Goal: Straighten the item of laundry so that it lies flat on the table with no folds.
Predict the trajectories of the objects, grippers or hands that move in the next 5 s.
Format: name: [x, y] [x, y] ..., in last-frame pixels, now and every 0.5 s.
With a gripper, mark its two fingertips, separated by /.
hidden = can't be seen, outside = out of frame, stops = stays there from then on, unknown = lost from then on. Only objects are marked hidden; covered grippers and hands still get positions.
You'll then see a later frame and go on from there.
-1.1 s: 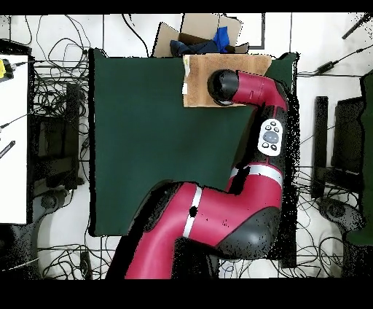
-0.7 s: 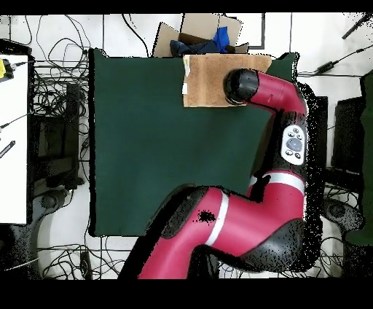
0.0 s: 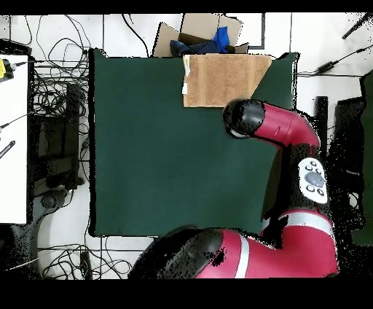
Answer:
gripper: [239, 118]/[239, 118] [225, 142]/[225, 142] [227, 126]/[227, 126] [231, 111]/[231, 111] [229, 103]/[229, 103] [229, 101]/[229, 101] [228, 102]/[228, 102] [230, 107]/[230, 107] stops

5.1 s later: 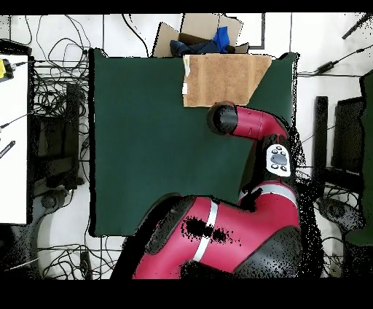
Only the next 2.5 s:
gripper: [230, 108]/[230, 108] [230, 108]/[230, 108] [230, 108]/[230, 108] [231, 105]/[233, 106] [229, 100]/[240, 102] [230, 99]/[241, 101]

